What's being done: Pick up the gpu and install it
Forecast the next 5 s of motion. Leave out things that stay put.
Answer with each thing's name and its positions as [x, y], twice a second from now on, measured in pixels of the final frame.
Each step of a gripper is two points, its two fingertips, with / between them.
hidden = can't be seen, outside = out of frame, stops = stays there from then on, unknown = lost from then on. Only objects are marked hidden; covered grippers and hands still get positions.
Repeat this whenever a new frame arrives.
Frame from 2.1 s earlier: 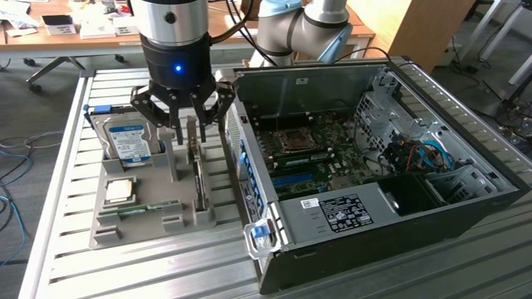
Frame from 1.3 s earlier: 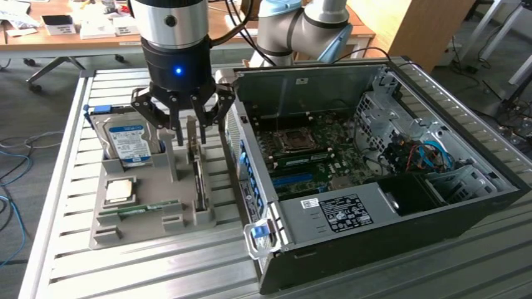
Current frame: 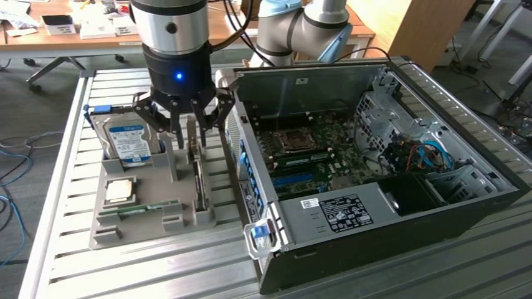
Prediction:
gripper: [203, 144]/[182, 146] [203, 145]/[183, 147] [203, 145]/[183, 147] [203, 147]/[183, 149] [203, 149]/[183, 151] [203, 149]/[183, 151] [203, 150]/[184, 152] [203, 151]/[184, 153] [204, 154]/[184, 156] stops

